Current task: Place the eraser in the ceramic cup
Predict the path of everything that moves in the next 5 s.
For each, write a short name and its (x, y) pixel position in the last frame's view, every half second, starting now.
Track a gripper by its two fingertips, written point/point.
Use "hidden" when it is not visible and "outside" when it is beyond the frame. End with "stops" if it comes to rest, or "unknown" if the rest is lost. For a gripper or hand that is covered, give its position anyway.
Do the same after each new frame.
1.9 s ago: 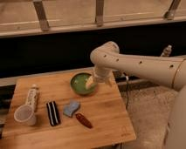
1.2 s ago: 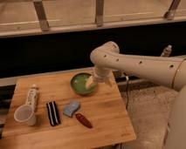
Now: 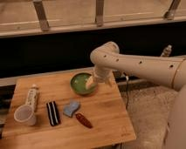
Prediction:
robot's right gripper: (88, 88)/(108, 85) (86, 88)/(106, 85) (72, 88)/(93, 83) (73, 88)/(93, 83) (61, 91)/(81, 84) (39, 97)/(59, 88) (38, 102)/(57, 93) (47, 104)/(66, 97) (47, 105)/(65, 98) (48, 107)/(66, 99) (44, 109)/(62, 100)

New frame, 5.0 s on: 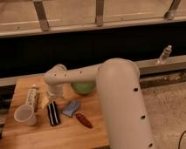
black eraser with white stripes: (53, 113) (53, 113) (53, 113) (53, 114) (53, 114) (57, 108) (59, 96) (51, 83) (48, 81) (41, 79) (31, 82)
robot's right gripper: (44, 109)/(62, 100) (43, 111)/(61, 102) (43, 112)/(59, 104) (47, 110)/(53, 107) (49, 109)/(50, 108) (54, 101)/(55, 100) (58, 89)/(59, 88) (49, 76)/(50, 75) (42, 71)/(43, 70) (41, 71)/(42, 70) (23, 71)/(24, 71)

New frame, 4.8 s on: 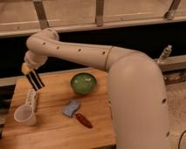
black eraser with white stripes: (34, 79) (25, 85) (19, 92) (16, 99) (17, 103) (17, 104) (16, 106) (16, 107) (18, 106) (20, 106) (21, 106)
robot's right gripper: (30, 71)/(31, 70) (16, 74)/(17, 74) (12, 81)/(13, 80) (8, 90)/(9, 89) (10, 94)/(11, 93) (9, 94)/(11, 94) (9, 97)/(10, 96) (9, 99)/(10, 98) (14, 99)/(15, 98) (10, 102)/(18, 95) (6, 107)/(22, 91)

